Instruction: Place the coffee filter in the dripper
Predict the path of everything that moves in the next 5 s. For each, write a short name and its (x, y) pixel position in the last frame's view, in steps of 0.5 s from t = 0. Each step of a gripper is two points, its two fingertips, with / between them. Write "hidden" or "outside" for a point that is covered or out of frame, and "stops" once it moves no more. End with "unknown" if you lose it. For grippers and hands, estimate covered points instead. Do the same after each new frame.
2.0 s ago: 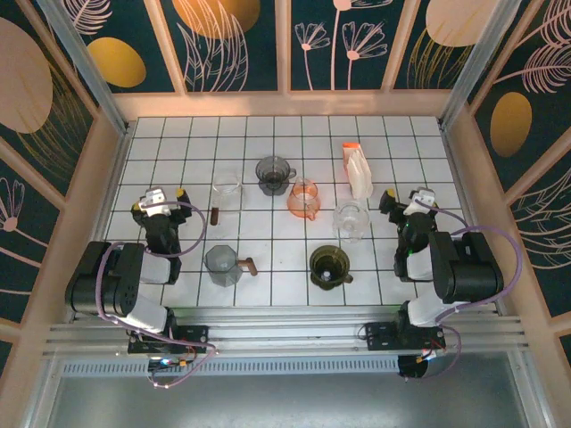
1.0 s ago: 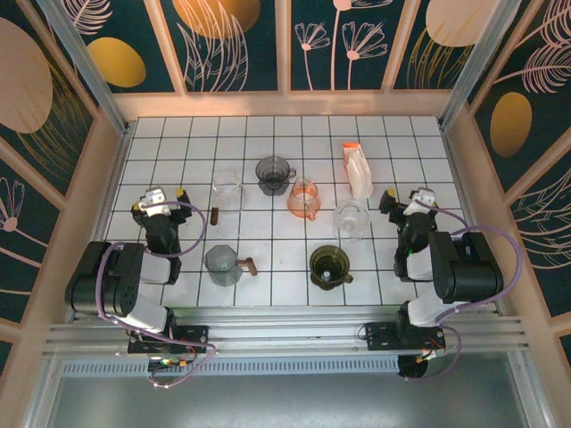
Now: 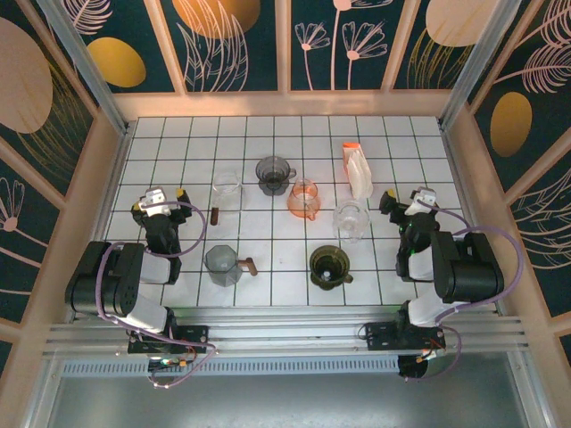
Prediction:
grey glass pitcher with wooden handle: (225, 266) (225, 266) (225, 266) (225, 266) (225, 266) (225, 266) (225, 266) (225, 266) (229, 264) (243, 255) (257, 251)
robot's left gripper: (144, 199)/(176, 190) (134, 187)/(167, 175) (128, 173)/(149, 148) (157, 173)/(176, 152) (174, 180)/(192, 162) (177, 187)/(195, 168) (178, 187)/(195, 168) (178, 186)/(196, 167) (179, 186)/(197, 167) stops
robot's right gripper: (393, 190)/(423, 197) (404, 173)/(434, 184) (424, 159)/(441, 182) (316, 180)/(339, 180) (247, 245)/(259, 229) (239, 259)/(247, 240) (240, 273)/(245, 257) (241, 273)/(244, 260) (245, 270)/(246, 265) (263, 263)/(266, 258) (278, 258)/(282, 253)

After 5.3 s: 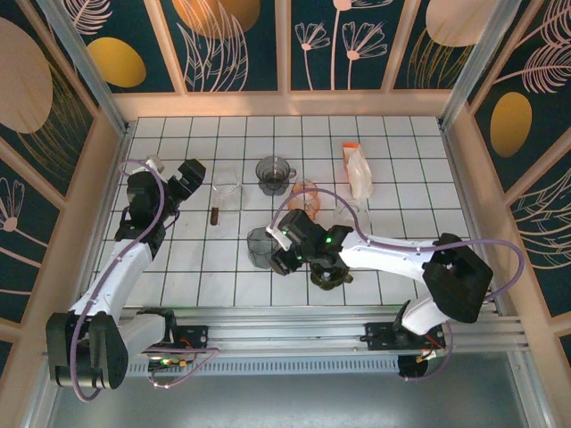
olive green dripper: (330, 267) (330, 267) (330, 267) (330, 267) (319, 265) (313, 263) (315, 263) (315, 261) (311, 257) stops
robot's left gripper: (182, 182)/(199, 164) (184, 183)/(200, 166) (190, 190)/(205, 172) (190, 190)/(205, 172) (190, 191)/(205, 173) (191, 192)/(206, 174) stops
robot's right gripper: (274, 261)/(286, 249) (290, 242)/(310, 233) (325, 261)/(348, 263) (329, 261)/(353, 267) (306, 253)/(329, 258) (320, 255)/(341, 258) (328, 268)/(348, 269) (327, 280)/(349, 279) (320, 271)/(341, 267) (314, 269)/(331, 265) (316, 271)/(324, 269)

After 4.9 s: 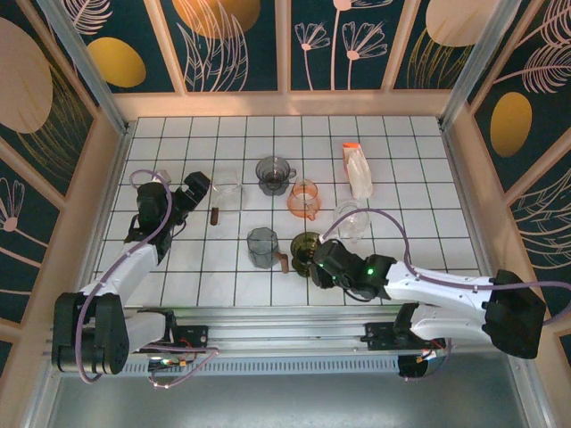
olive green dripper: (310, 255) (315, 254) (298, 235) (267, 228) (259, 234) stops
robot's left gripper: (191, 196)/(205, 177) (191, 196)/(205, 177) (187, 193)/(202, 175) (177, 188)/(194, 170) (177, 189)/(194, 171) (177, 189)/(194, 171) (177, 189)/(194, 171) (176, 190)/(194, 171) (178, 191)/(195, 172) (181, 195)/(198, 176) (182, 197)/(199, 178)
robot's right gripper: (316, 270)/(325, 267) (320, 271)/(324, 270) (308, 248)/(312, 246) (278, 246)/(282, 243) (273, 251)/(277, 248) (273, 253)/(278, 249) (264, 256)/(285, 241) (292, 223)/(314, 216) (356, 164)/(366, 165) (355, 157)/(360, 158) (355, 162)/(359, 162)

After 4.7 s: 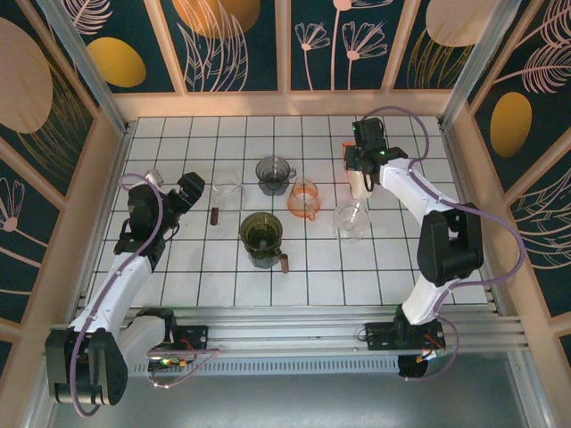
white paper coffee filter: (359, 175) (359, 175) (359, 175) (359, 175) (359, 175) (359, 175) (359, 175) (359, 174) (353, 169) (326, 173) (292, 195)
robot's right gripper: (356, 156)/(360, 157) (354, 165)/(358, 165) (355, 166)/(359, 165) (353, 169)/(358, 169) (355, 170)/(359, 170) (357, 172)/(358, 172) (360, 168)/(360, 168) (364, 166)/(364, 166) (361, 160)/(362, 160) (335, 167)/(335, 167) (301, 189)/(302, 189)

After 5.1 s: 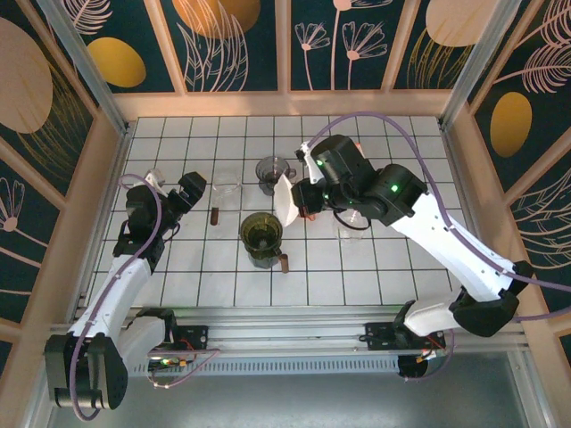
white paper coffee filter: (285, 201) (262, 230) (257, 228) (257, 225) (257, 225) (257, 225) (258, 226) stops
robot's left gripper: (186, 195)/(201, 177) (187, 195)/(202, 178) (198, 196)/(215, 183) (208, 201)/(226, 192) (220, 206)/(238, 200) (226, 214)/(243, 208) (227, 223)/(244, 218) (229, 231)/(244, 226) (229, 232)/(245, 227) (229, 232)/(244, 227) (229, 225)/(245, 220)
robot's right gripper: (295, 195)/(296, 194) (273, 222)/(273, 222) (272, 220)/(272, 220) (276, 218)/(276, 218) (270, 224)/(286, 219) (269, 218)/(292, 211) (269, 220)/(291, 212) (269, 225)/(291, 218) (269, 227)/(291, 220) (270, 216)/(287, 210) (273, 216)/(288, 211)

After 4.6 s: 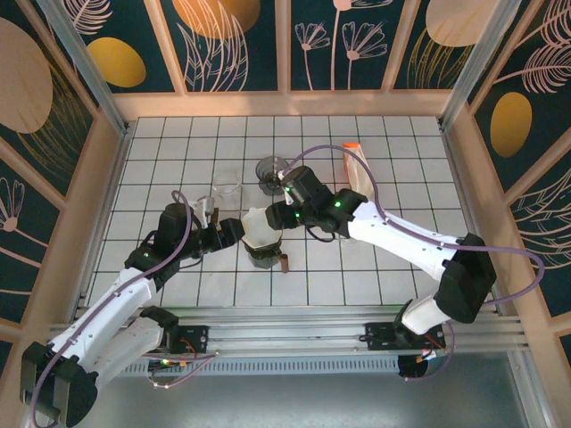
robot's right gripper: (272, 216)/(287, 210) (272, 217)/(288, 211) (272, 218)/(288, 213) (271, 219)/(287, 213) (268, 220)/(289, 213) (275, 221)/(293, 216) (266, 224)/(287, 217) (270, 224)/(293, 216) (260, 222)/(283, 213) (258, 219)/(282, 211) (266, 219)/(290, 212)

